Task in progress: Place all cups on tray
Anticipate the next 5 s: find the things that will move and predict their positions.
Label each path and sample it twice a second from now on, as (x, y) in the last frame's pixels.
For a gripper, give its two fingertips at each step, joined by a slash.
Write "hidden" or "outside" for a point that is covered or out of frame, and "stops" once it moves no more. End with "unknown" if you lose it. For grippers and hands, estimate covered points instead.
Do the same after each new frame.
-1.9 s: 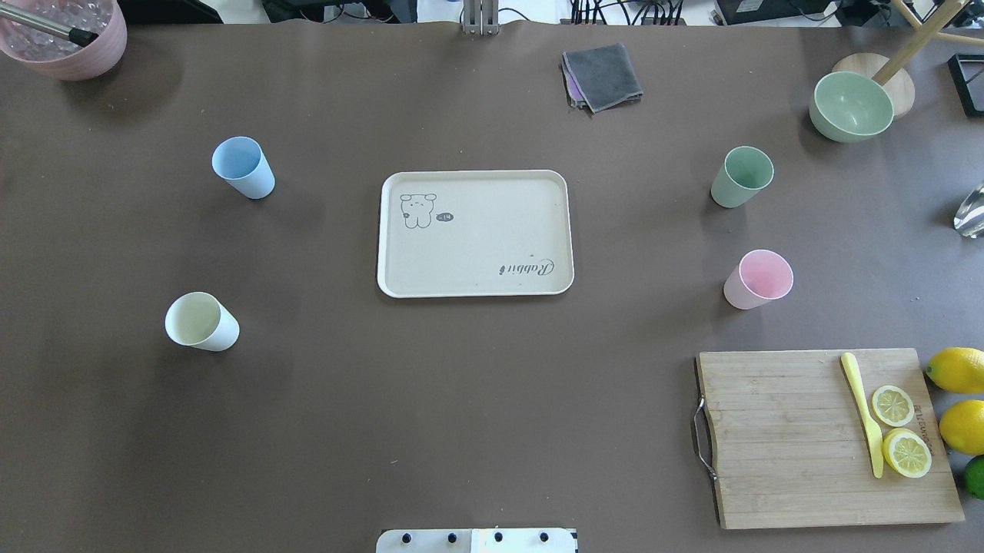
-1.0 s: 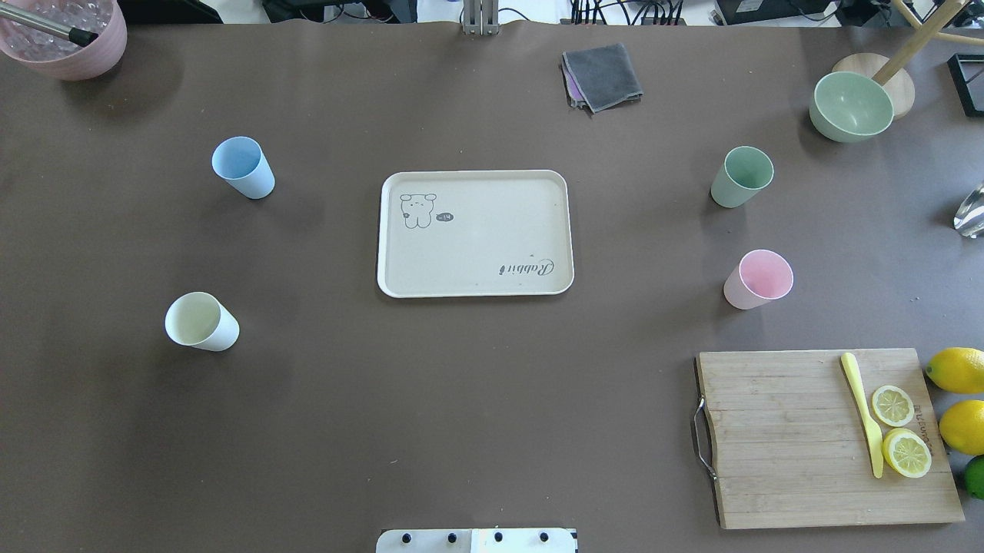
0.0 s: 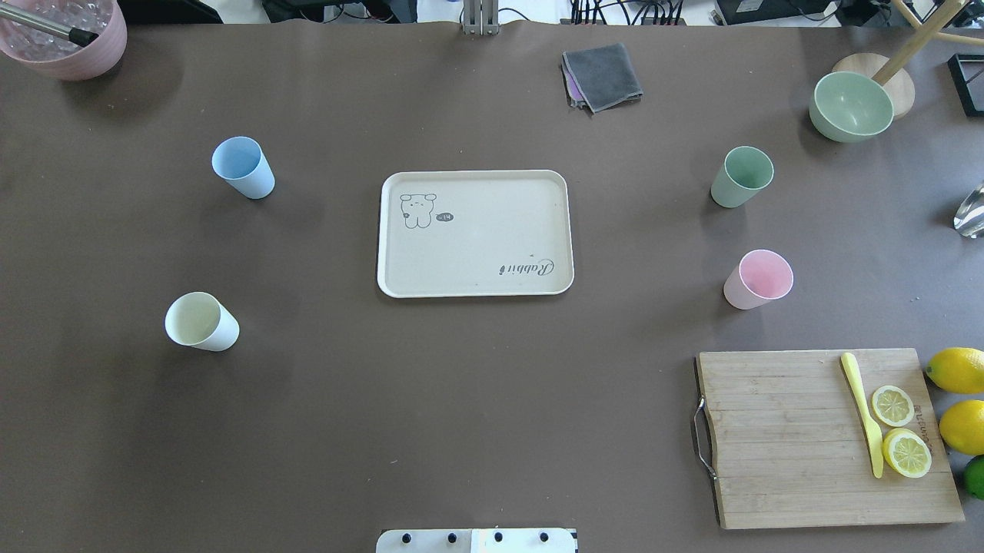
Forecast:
pink cup: (758, 280) (758, 280) (758, 280) (758, 280) (758, 280) (760, 280) (758, 285) (726, 258) (673, 219) (619, 224) (570, 233)
cream cup: (201, 321) (201, 321) (201, 321) (201, 321) (201, 321) (201, 321) (201, 321) (201, 321) (201, 321) (201, 321) (244, 304)
robot's left gripper: outside outside outside (2, 192)/(54, 204) (53, 197)/(104, 206) (57, 198)/(109, 206) (61, 205)/(114, 211) (102, 242)/(155, 243) (134, 289)/(183, 292) (156, 315)/(195, 320) (217, 301)/(219, 301)
robot's right gripper: outside outside outside (888, 239)/(931, 228) (792, 260)/(834, 252) (778, 277)/(805, 271) (778, 283)/(779, 282) (745, 261)/(747, 260) (693, 220)/(695, 220) (640, 228)/(642, 228) (584, 238)/(586, 238)

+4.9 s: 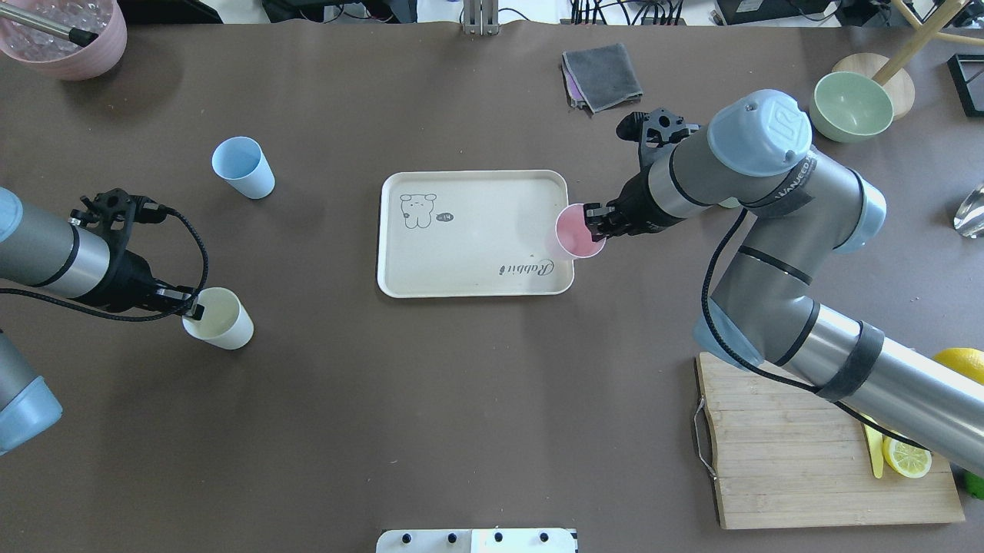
pink cup: (578, 232) (551, 237) (544, 238) (544, 238) (544, 238) (544, 238) (544, 238) (544, 238) (544, 238) (543, 239) (540, 247)
cream cup: (218, 318) (317, 268) (406, 244) stops
green cup: (743, 177) hidden (743, 177) (743, 177) (743, 177) (743, 177) (703, 169) (648, 159) (595, 156) (550, 181) (529, 199)
robot's left gripper: (195, 311)/(202, 312) (294, 261)/(296, 261) (381, 241)/(383, 241) (379, 233)/(397, 234) (317, 181)/(372, 182) (294, 164)/(349, 163) (223, 146)/(278, 152) (161, 148)/(215, 156) (162, 152)/(213, 158) (188, 152)/(236, 157) (229, 172)/(252, 174)
robot's right gripper: (594, 237)/(596, 237) (568, 241)/(570, 241) (572, 212)/(613, 214) (683, 156)/(736, 158) (733, 153)/(786, 154) (750, 170)/(790, 172) (760, 176)/(763, 176) (700, 152)/(703, 152) (607, 164)/(610, 164) (566, 188)/(569, 189) (548, 207)/(550, 208)

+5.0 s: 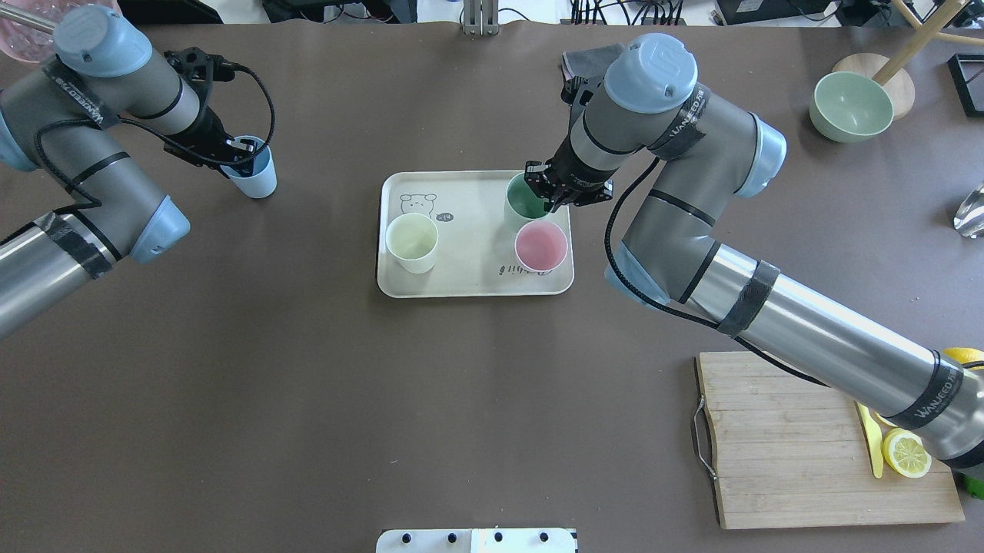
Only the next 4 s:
blue cup: (249, 166) (343, 149) (380, 166) (409, 186) stops
robot's left gripper: (230, 172)/(252, 174) (321, 150)/(322, 150) (385, 180)/(388, 180) (326, 148)/(365, 145) (115, 120)/(171, 128) outside outside outside outside
robot's right gripper: (548, 207)/(550, 208) (544, 167)/(576, 174) (578, 124)/(632, 135) (624, 106)/(678, 116) (773, 93)/(825, 94) (926, 102)/(980, 92) (981, 153)/outside outside outside

